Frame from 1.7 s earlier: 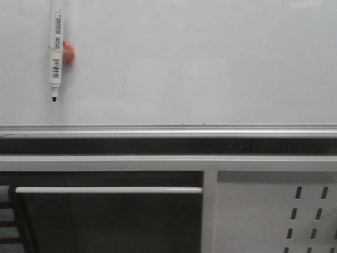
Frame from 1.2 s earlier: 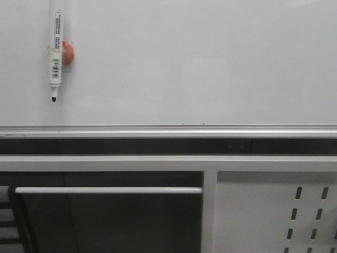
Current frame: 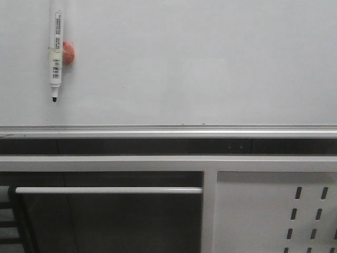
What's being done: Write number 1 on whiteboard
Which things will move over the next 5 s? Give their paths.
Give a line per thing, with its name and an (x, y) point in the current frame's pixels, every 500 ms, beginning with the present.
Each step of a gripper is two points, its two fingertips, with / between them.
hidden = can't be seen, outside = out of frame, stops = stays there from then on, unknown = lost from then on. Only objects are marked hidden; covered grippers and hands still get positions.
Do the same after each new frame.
robot's left gripper: outside outside outside outside outside outside outside outside outside outside outside/(6, 65)

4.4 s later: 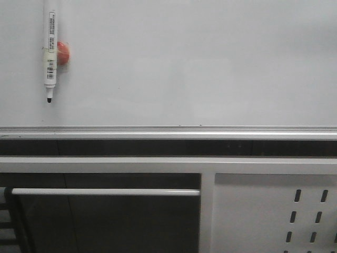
white marker with red magnet: (52, 47) (52, 47) (52, 47) (52, 47) (53, 50) (44, 40) (58, 35) (114, 73) (173, 102) (203, 83) (234, 64)
robot's left gripper: outside outside (13, 77)/(40, 84) (43, 83)/(66, 88) (55, 84)/(61, 85) (48, 86)/(53, 88) (56, 79)/(61, 81) (96, 122)/(99, 127) (142, 146)/(143, 154) (166, 133)/(167, 142) (170, 98)/(172, 107)
robot's right gripper: outside outside outside outside outside outside outside outside outside (333, 11)/outside outside/(335, 17)

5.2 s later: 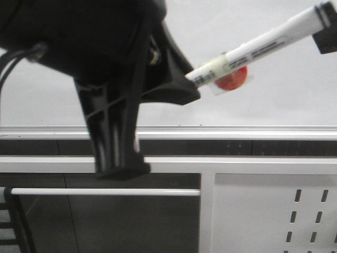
white marker with red magnet: (246, 56) (252, 42) (259, 28) (260, 29) (260, 29) (258, 37) (248, 55) (238, 60) (235, 61) (233, 66) (231, 72)
robot's left gripper: (183, 84)/(185, 93) (192, 64)/(194, 74) (200, 57)/(203, 66) (200, 57)/(203, 66) (200, 57)/(203, 66) (201, 65)/(204, 74) (193, 82)/(196, 92) (178, 88)/(181, 97) (172, 89)/(175, 98) (170, 90)/(173, 98) (166, 87)/(172, 104)
robot's right gripper: outside/(334, 17) outside/(323, 28) outside/(324, 25) outside/(314, 8) outside/(314, 9) outside/(314, 10) (256, 24)/(268, 50) (237, 37)/(251, 59) (242, 37)/(257, 55) (245, 39)/(258, 56) (247, 43)/(254, 52)

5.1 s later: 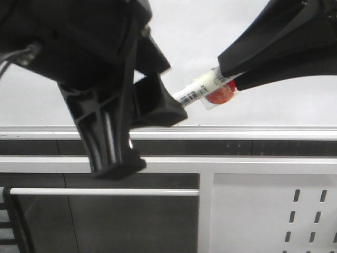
white marker with red magnet: (231, 73) hidden hidden hidden hidden (273, 2) hidden hidden hidden hidden (223, 72)
robot's left gripper: (160, 75)/(172, 111) outside/(94, 23) outside/(8, 16) outside outside stops
robot's right gripper: (249, 47)/(256, 55) (269, 20)/(275, 25) outside outside outside outside outside outside outside (266, 3)/outside (244, 58)/(253, 53)

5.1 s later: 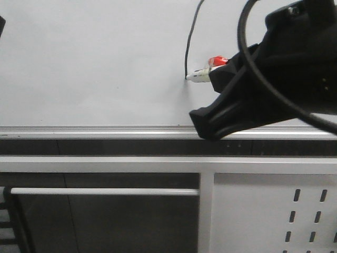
white marker with red magnet: (223, 72) (226, 59) (204, 42) (165, 23) (124, 24) (108, 18) (101, 3) (109, 8) (114, 14) (116, 14) (123, 18)
robot's left gripper: outside outside (8, 39)/(8, 39) (23, 18)/(30, 61) outside/(49, 49) outside/(52, 41) (51, 16)/(48, 68) (53, 18)/(50, 66) (63, 17)/(61, 49) (63, 16)/(61, 47) (63, 30)/(62, 32)
robot's right gripper: (242, 64)/(252, 59) (246, 63)/(256, 58) (255, 62)/(267, 56) (208, 18)/(223, 18) (145, 12)/(164, 15) outside outside outside outside outside outside

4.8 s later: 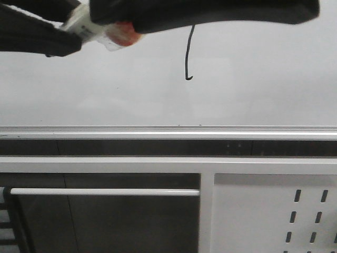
white marker with red magnet: (118, 14) (117, 19) (108, 16) (99, 9) (91, 2) hidden (17, 0) (51, 13) (70, 44) (61, 40) (54, 35)
robot's left gripper: (63, 23)/(62, 40) (63, 31)/(63, 31) (64, 8)/(61, 54) (62, 27)/(61, 44) (52, 21)/(53, 35) outside outside (46, 23)/(55, 23) (62, 81)/(70, 81) (56, 76)/(64, 75) (51, 67)/(60, 66)

